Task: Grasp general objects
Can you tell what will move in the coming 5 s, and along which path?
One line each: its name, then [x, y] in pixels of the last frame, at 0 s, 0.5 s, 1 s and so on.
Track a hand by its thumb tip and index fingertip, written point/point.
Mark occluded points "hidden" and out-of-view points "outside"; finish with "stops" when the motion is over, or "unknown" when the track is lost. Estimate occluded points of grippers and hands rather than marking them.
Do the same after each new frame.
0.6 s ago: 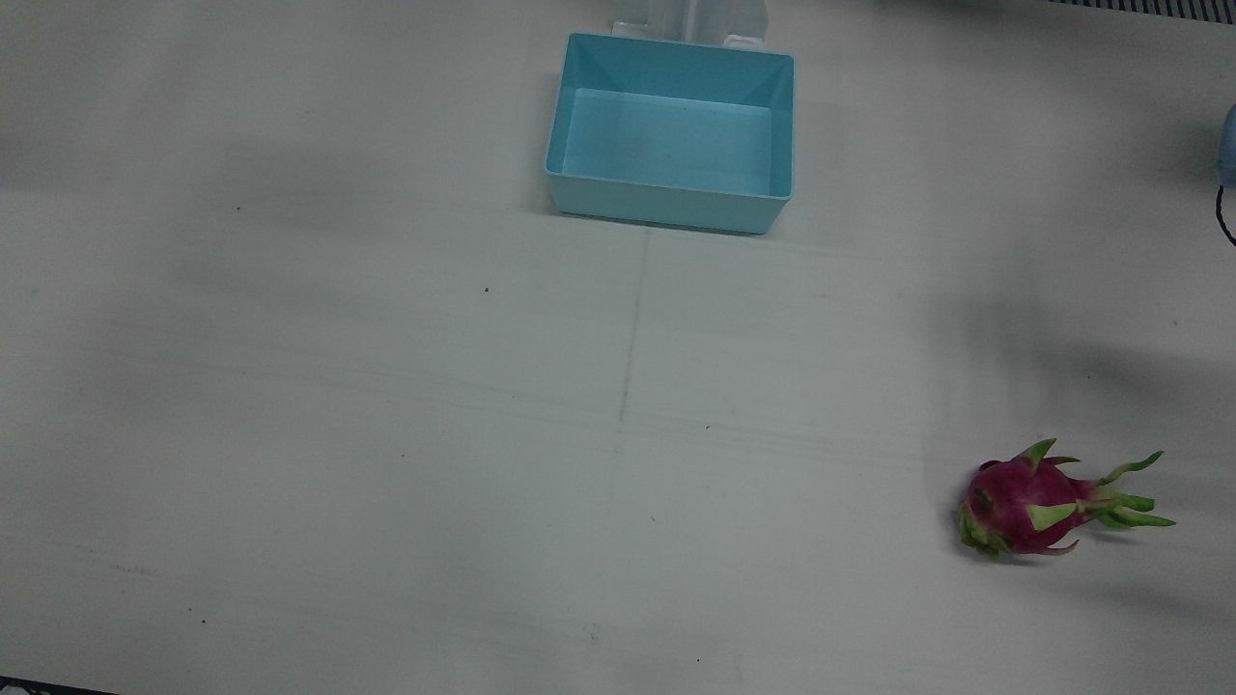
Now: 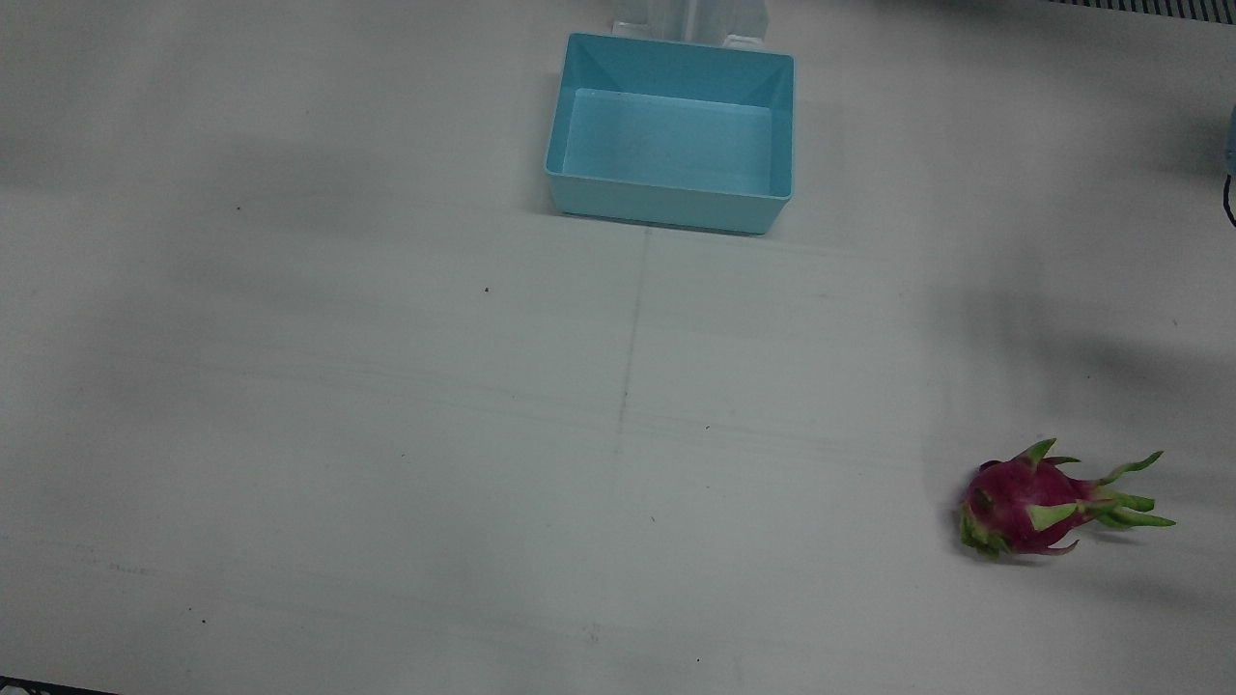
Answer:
pink dragon fruit: [1037, 504] [1037, 504] [1037, 504] [1037, 504] [1036, 502] [1033, 500] [1038, 494] [1042, 488] [1034, 468] [1013, 433] [994, 354]
white robot hand: outside outside [1045, 415]/[1091, 612] [1056, 429]/[1105, 619] [1031, 428]/[1074, 602] [985, 415]/[1017, 569] [990, 413]/[1032, 557] [994, 412]/[1047, 545] [988, 403]/[1041, 523] [971, 385]/[1013, 492] [967, 298]/[963, 415]

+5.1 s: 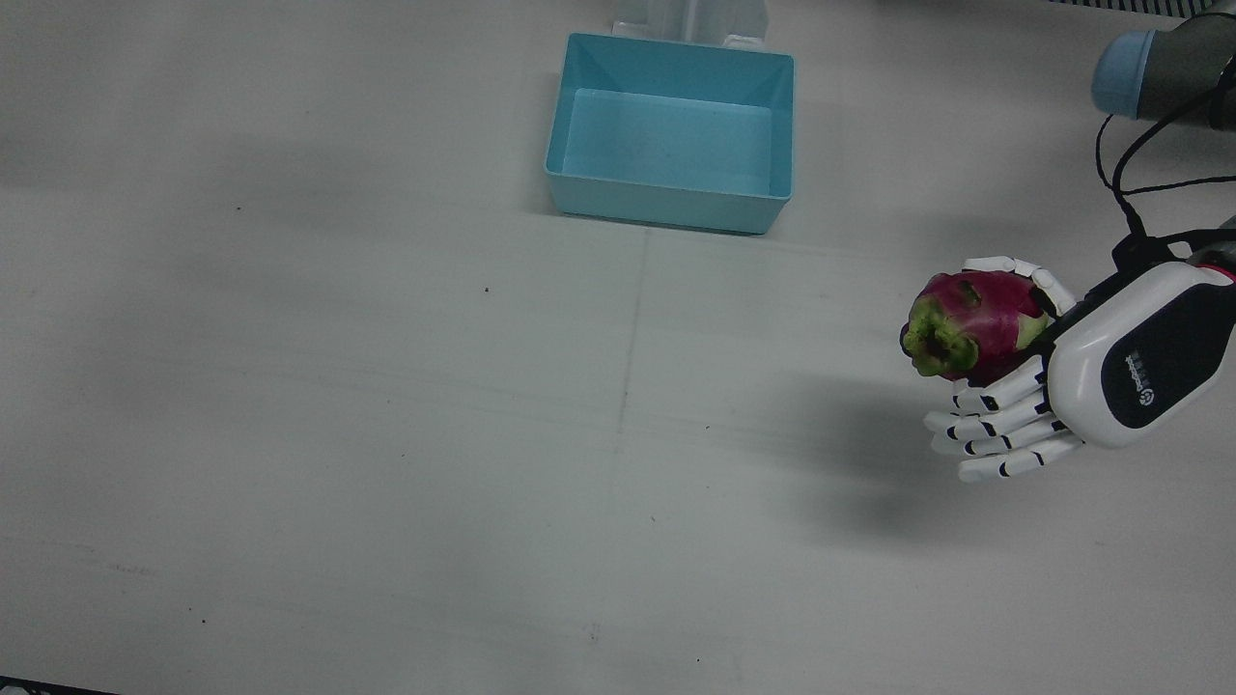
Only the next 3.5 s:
pink dragon fruit: [989, 326] [864, 196] [773, 119] [691, 53] [698, 22] [714, 17] [702, 71] [691, 124]
white robot hand: [968, 265]/[946, 388] [862, 144]/[805, 243] [764, 72]/[699, 133] [667, 10]/[601, 30] [674, 0]/[589, 6] [704, 12]/[600, 26] [738, 59]/[629, 129] [771, 106]/[657, 232]

